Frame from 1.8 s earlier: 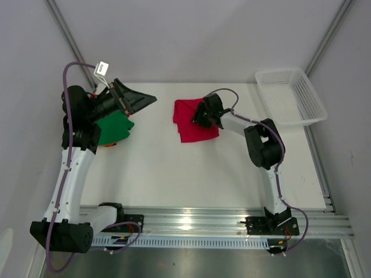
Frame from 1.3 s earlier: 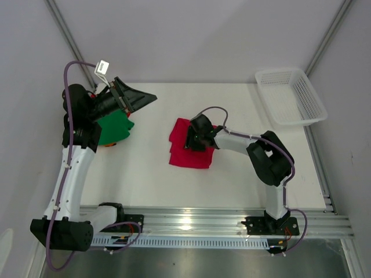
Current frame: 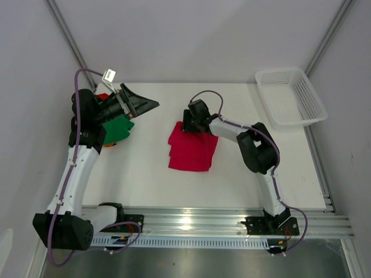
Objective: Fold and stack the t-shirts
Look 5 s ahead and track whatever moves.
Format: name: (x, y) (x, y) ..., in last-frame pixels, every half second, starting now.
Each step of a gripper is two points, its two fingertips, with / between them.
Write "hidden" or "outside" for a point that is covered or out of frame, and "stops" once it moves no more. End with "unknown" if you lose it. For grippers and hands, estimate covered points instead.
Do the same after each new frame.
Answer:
robot's left gripper: (153, 105)/(158, 102) (151, 106)/(156, 103) (152, 109)/(157, 106) (153, 110)/(158, 107) (153, 110)/(158, 107) (153, 113)/(158, 109) (152, 113)/(157, 109) (151, 114)/(156, 110) (152, 124)/(159, 117) (163, 150)/(165, 137) (167, 147)/(171, 135)
robot's right gripper: (182, 129)/(190, 130) (182, 129)/(189, 129) (187, 121)/(196, 122) (200, 158)/(209, 159) (201, 164)/(209, 166) (209, 158)/(218, 159) (200, 149)/(209, 149) (196, 160)/(205, 161) (195, 160)/(203, 161) (193, 162)/(207, 163) (199, 156)/(211, 159)

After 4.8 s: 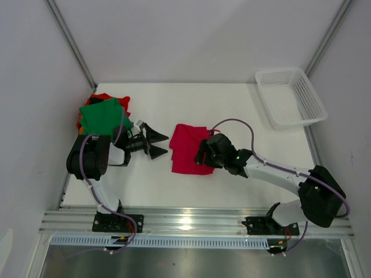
crimson folded t-shirt: (194, 150) (194, 150) (194, 150) (194, 150) (194, 150) (198, 151) (202, 151) (201, 151) (197, 151) (183, 143) (170, 137)
robot's left gripper: (168, 150)/(168, 137) (163, 135)/(172, 126) (153, 147)/(166, 140) (164, 146)/(178, 141) (168, 147)/(182, 142) (178, 149)/(191, 144) (185, 150)/(186, 150) (185, 151)/(185, 151) (180, 149)/(180, 149) (169, 135)/(169, 135) (157, 130)/(157, 130)
robot's right gripper: (195, 159)/(208, 161) (204, 156)/(216, 159) (213, 150)/(224, 155) (217, 148)/(228, 153) (220, 146)/(231, 152) (222, 145)/(232, 151) (223, 144)/(234, 150) (222, 144)/(233, 150) (221, 144)/(231, 150) (219, 145)/(229, 151) (217, 147)/(227, 152)

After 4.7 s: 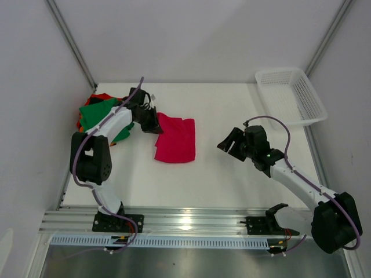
crimson folded t-shirt: (176, 139) (165, 136) (151, 127) (136, 119) (121, 117) (118, 117) (120, 121) (123, 123) stops
robot's left gripper: (162, 133)/(162, 133) (154, 130)/(154, 130) (142, 117)/(142, 117) (131, 109)/(131, 109) (112, 105)/(112, 105) (98, 102)/(98, 102) (115, 114)/(115, 114) (133, 124)/(133, 124) (131, 115)/(131, 115) (123, 117)/(123, 117) (114, 118)/(126, 112)
robot's right gripper: (218, 146)/(228, 151) (216, 147)/(226, 152) (216, 147)/(226, 152) (215, 148)/(225, 153) (215, 151)/(224, 156) (213, 148)/(223, 152) (207, 145)/(217, 149) (193, 124)/(202, 128) (197, 143)/(206, 148) (206, 152)/(215, 157) (208, 151)/(217, 156)

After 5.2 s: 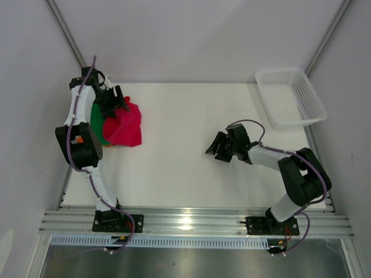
robot's left gripper: (117, 117)/(129, 111) (107, 114)/(120, 109) (105, 123)/(119, 119) (105, 121)/(118, 118) (108, 120)/(125, 115) (102, 119)/(119, 113) (104, 118)/(121, 112) (107, 117)/(122, 111) (109, 117)/(124, 111) (108, 117)/(123, 112) (108, 120)/(123, 114)
robot's right gripper: (206, 152)/(215, 156) (204, 151)/(213, 156) (206, 150)/(214, 155) (205, 151)/(214, 156) (203, 151)/(211, 156) (200, 149)/(207, 154) (195, 152)/(203, 157) (192, 152)/(200, 157) (189, 153)/(197, 157) stops

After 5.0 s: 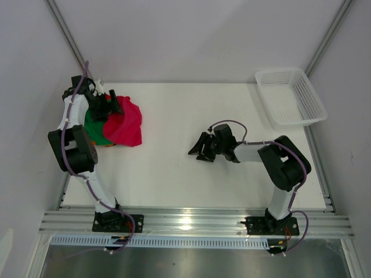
robot's left gripper: (108, 120)/(123, 114) (114, 120)/(120, 117) (118, 119)/(118, 119) (117, 119)/(119, 118) (116, 120)/(120, 118) (114, 116)/(122, 112) (115, 113)/(123, 109) (116, 115)/(124, 111) (116, 114)/(125, 109) (117, 108)/(125, 103) (118, 118)/(126, 112)
robot's right gripper: (189, 153)/(196, 158) (189, 153)/(197, 157) (189, 153)/(197, 158) (188, 153)/(196, 157) (187, 153)/(194, 158) (185, 153)/(192, 157) (176, 138)/(183, 141) (163, 106)/(168, 110) (157, 114)/(159, 120) (136, 117)/(137, 122) (129, 120)/(131, 125)

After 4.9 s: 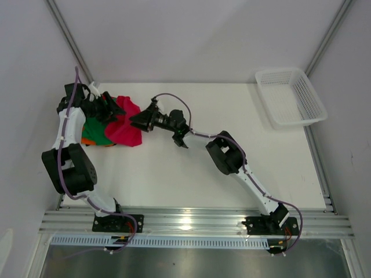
robot's left gripper: (118, 119)/(126, 113) (122, 105)/(129, 99) (131, 118)/(137, 113) (133, 126)/(139, 121) (134, 132)/(140, 127) (129, 138)/(139, 132) (146, 119)/(157, 115) (147, 125)/(159, 123) (130, 125)/(143, 123) (112, 125)/(124, 122) (106, 122)/(119, 119)
robot's right gripper: (129, 119)/(131, 124) (130, 123)/(132, 128) (128, 119)/(130, 123) (128, 124)/(130, 128) (135, 131)/(138, 135) (162, 123)/(164, 127) (162, 134)/(165, 134) (164, 136)/(168, 135) (170, 130)/(173, 130) (172, 134)/(176, 133) (173, 134)/(176, 133)

